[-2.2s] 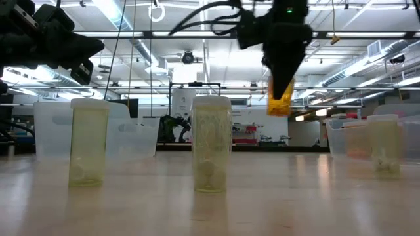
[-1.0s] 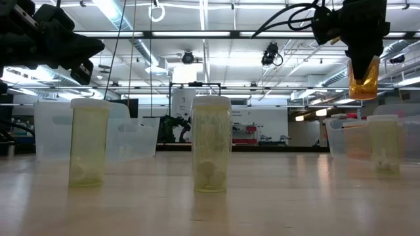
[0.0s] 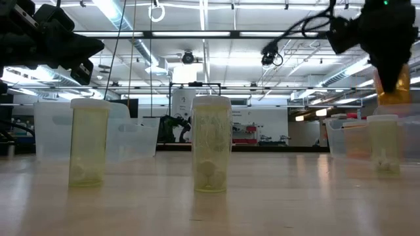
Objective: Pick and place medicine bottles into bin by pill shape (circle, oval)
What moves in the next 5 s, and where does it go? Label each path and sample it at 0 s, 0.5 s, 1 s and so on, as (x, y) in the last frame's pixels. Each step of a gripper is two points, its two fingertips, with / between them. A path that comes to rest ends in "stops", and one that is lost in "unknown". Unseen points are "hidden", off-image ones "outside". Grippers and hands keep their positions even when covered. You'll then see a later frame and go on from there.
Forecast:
orange medicine bottle: (392, 88) (399, 107) (406, 125) (411, 139) stops
robot's right gripper: (390, 92)/(391, 96) outside outside outside outside (408, 120)/(410, 122) (396, 104)/(398, 107) (389, 93)/(392, 97) (385, 87)/(389, 92) (370, 78)/(377, 84) (341, 83)/(347, 88)

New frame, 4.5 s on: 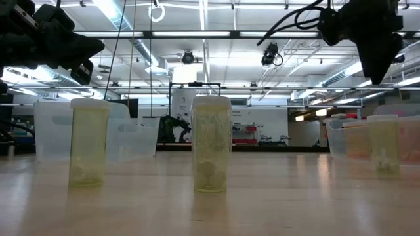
robot's right gripper: (370, 78)/(377, 84) (341, 83)/(347, 88) (282, 81)/(287, 85) (242, 79)/(247, 84) (207, 90)/(212, 93) (187, 114)/(190, 114) (195, 130)/(198, 129) (202, 142)/(205, 140) (205, 130)/(208, 129) (218, 106)/(221, 107) (239, 88)/(240, 91)

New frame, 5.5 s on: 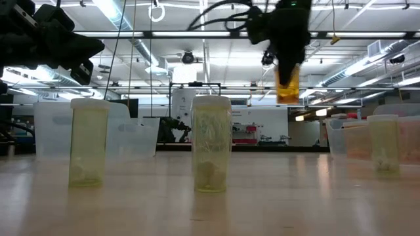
orange medicine bottle: (287, 84) (350, 89) (374, 112) (379, 131) (377, 134) stops
robot's left gripper: (102, 46)/(100, 43) (102, 45)/(100, 43) (102, 45)/(100, 43) (102, 46)/(100, 43) (102, 46)/(100, 43) (102, 45)/(100, 43) (101, 45)/(100, 44) (102, 40)/(100, 38) (101, 29)/(99, 26) (97, 43)/(95, 42) (82, 64)/(75, 57)
robot's right gripper: (283, 84)/(285, 88) (344, 91)/(348, 95) (369, 115)/(372, 117) (375, 132)/(376, 133) (376, 136)/(378, 137) (363, 110)/(366, 113) (336, 80)/(339, 86) (288, 54)/(289, 63) (256, 65)/(258, 74) (239, 76)/(242, 85) (236, 73)/(240, 82)

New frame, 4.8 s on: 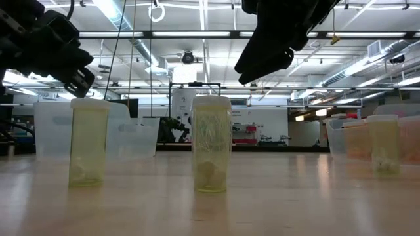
robot's left gripper: (89, 59)/(85, 55) (71, 67)/(63, 60) (44, 56)/(31, 48) (43, 51)/(29, 41) (32, 45)/(16, 34) (12, 50)/outside (5, 50)/outside (5, 50)/outside (3, 49)/outside outside (7, 83)/outside
robot's right gripper: (238, 73)/(241, 83) (229, 71)/(235, 79) (231, 70)/(236, 77) (240, 64)/(242, 71) (246, 63)/(248, 69) (243, 68)/(246, 74) (239, 65)/(243, 72) stops

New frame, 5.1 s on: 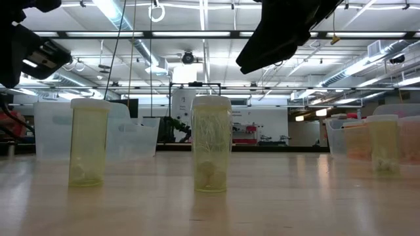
robot's left gripper: (8, 85)/outside (43, 108)/(13, 101) (41, 124)/outside (38, 126)/outside (44, 124)/outside (69, 140)/(25, 136) (74, 147)/(33, 145) (84, 146)/(48, 142) (97, 137)/(60, 127) (98, 142)/(58, 135) (107, 137)/(70, 128)

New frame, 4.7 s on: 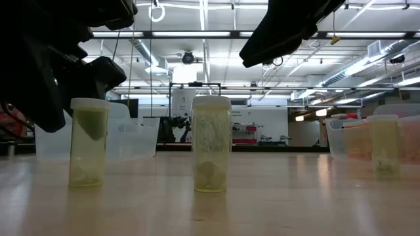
yellow medicine bottle with white cap: (89, 142) (89, 142) (90, 142) (90, 142) (89, 142) (94, 101) (103, 77) (120, 66) (136, 71) (136, 99) (132, 118)
robot's left gripper: (102, 139)/(61, 130) (112, 135)/(81, 128) (110, 134)/(86, 129) (108, 134)/(89, 130) (106, 134)/(88, 130) (109, 99)/(92, 90) (117, 76)/(103, 66) (132, 61)/(122, 52) (147, 67)/(141, 62) (142, 94)/(138, 93) (137, 106)/(135, 106)

